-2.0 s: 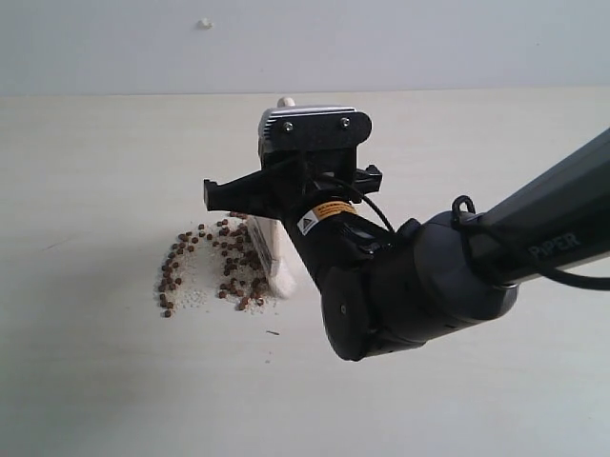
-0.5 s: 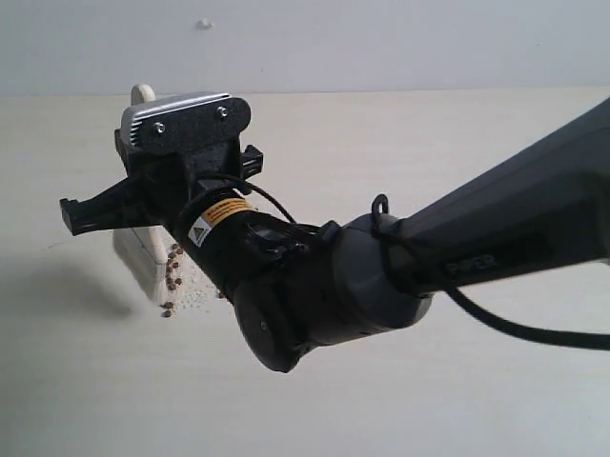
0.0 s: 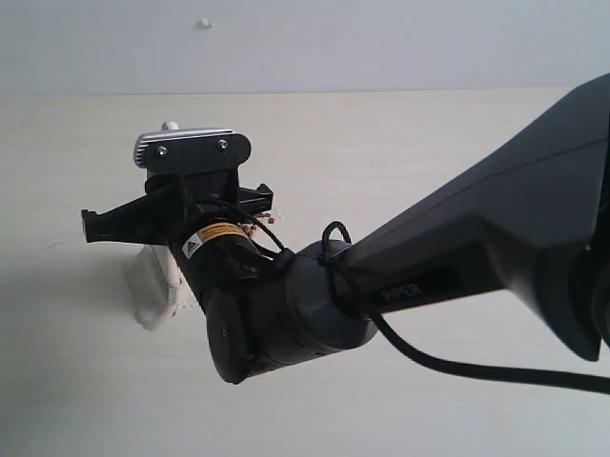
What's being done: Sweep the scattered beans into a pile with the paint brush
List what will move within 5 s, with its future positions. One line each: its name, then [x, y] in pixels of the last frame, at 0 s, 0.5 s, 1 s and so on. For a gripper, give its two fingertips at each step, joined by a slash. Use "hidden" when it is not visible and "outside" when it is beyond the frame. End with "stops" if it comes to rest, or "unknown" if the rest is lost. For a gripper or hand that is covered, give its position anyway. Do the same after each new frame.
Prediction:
white paint brush: [155, 229] [175, 219] [188, 208] [177, 193] [162, 179] [155, 171] [180, 177] [205, 183] [195, 157] [227, 118] [307, 112]
red-brown beans with white grains: [223, 263] hidden hidden hidden hidden hidden hidden [239, 260] stops
robot's right gripper: [150, 168]/[162, 167] [196, 159]/[207, 158] [178, 144]/[189, 143] [157, 132]/[169, 130] [187, 112]/[198, 113] [156, 107]/[167, 108] [201, 126]/[211, 127] [228, 129]/[237, 130] [190, 94]/[200, 94] [178, 46]/[188, 41] [269, 45]/[278, 39]

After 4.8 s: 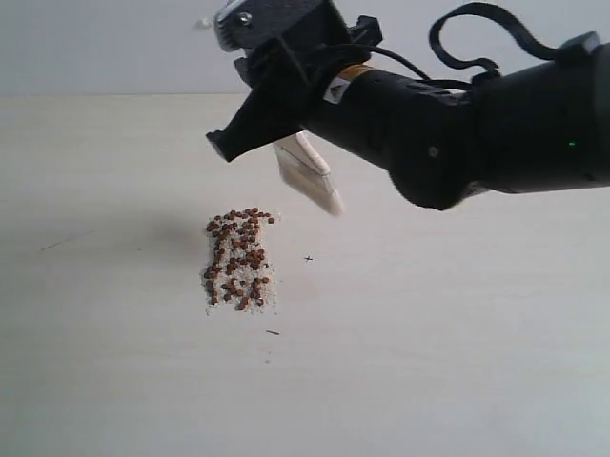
white paint brush: [297, 126] [322, 91] [307, 91] [282, 98] [273, 117] [271, 137] [273, 146] [273, 135] [272, 109] stops
robot's right gripper: [241, 66]/[251, 59] [301, 13]/[309, 8] [276, 41]/[280, 35] [249, 59]/[252, 54] [247, 86]/[250, 81] [242, 111]/[244, 107] [243, 122]/[245, 119] [241, 107]/[243, 104] [243, 73]/[245, 70] [232, 57]/[234, 54] [234, 76]/[235, 72]

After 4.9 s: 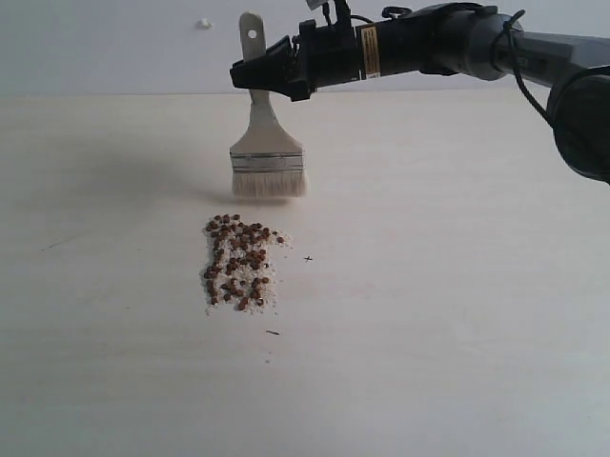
white paint brush: [266, 112] [273, 97] [278, 96] [282, 103] [285, 110] [280, 114] [263, 114] [252, 125] [245, 137] [251, 153] [250, 141]
robot's right gripper: [234, 75]/[235, 72] [241, 81]/[242, 78] [269, 45]/[271, 43] [289, 75]/[291, 72] [261, 70]/[263, 66] [257, 79]/[259, 74] [241, 78]/[244, 73] [225, 92]/[227, 87] [215, 105]/[217, 100] [219, 139]/[220, 135] [212, 101]/[214, 96]

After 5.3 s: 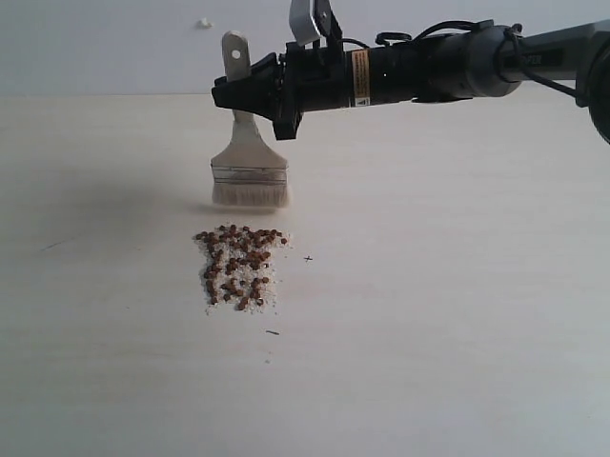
white paint brush: [248, 126] [250, 126] [263, 126] [251, 101] [252, 133] [257, 152] [256, 160] [247, 151] [234, 122] [228, 142] [228, 162]
robot's right gripper: [215, 95]/[217, 90] [217, 96]/[219, 90] [229, 94]/[231, 89] [226, 64]/[229, 59] [222, 101]/[224, 96] [224, 131]/[225, 126] [216, 142]/[217, 137] [207, 122]/[208, 116] [197, 92]/[198, 86] [193, 111]/[194, 105] [185, 151]/[186, 145]

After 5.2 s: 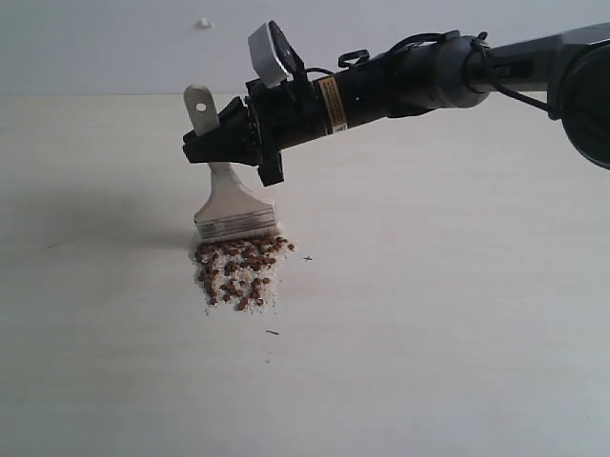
white paint brush: [228, 169] [220, 158] [225, 117] [224, 121] [212, 145] [212, 164] [218, 165] [229, 159] [247, 148] [266, 138] [317, 129]
robot's right gripper: [187, 153]/[187, 147] [179, 130]/[180, 124] [192, 67]/[194, 61] [190, 90]/[192, 83] [162, 113]/[163, 106] [168, 138]/[168, 131] [175, 147]/[175, 141] [166, 123]/[167, 118] [167, 73]/[170, 70] [216, 92]/[222, 89] [309, 82]/[317, 81]

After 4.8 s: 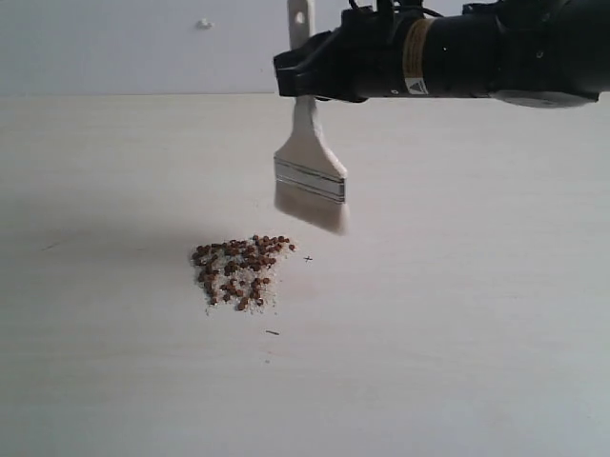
white paint brush: [310, 124] [329, 137] [319, 122] [321, 147] [309, 167] [294, 180] [287, 181] [287, 166] [320, 133] [432, 146] [438, 177]
robot's right gripper: [276, 65]/[283, 63] [310, 80]/[318, 80] [308, 66]/[316, 65] [322, 98]/[331, 97] [288, 125]/[297, 123] [270, 131]/[279, 129] [267, 124]/[276, 122] [271, 113]/[280, 111] [280, 79]/[290, 77] [416, 90]/[426, 87] [383, 120]/[391, 119]

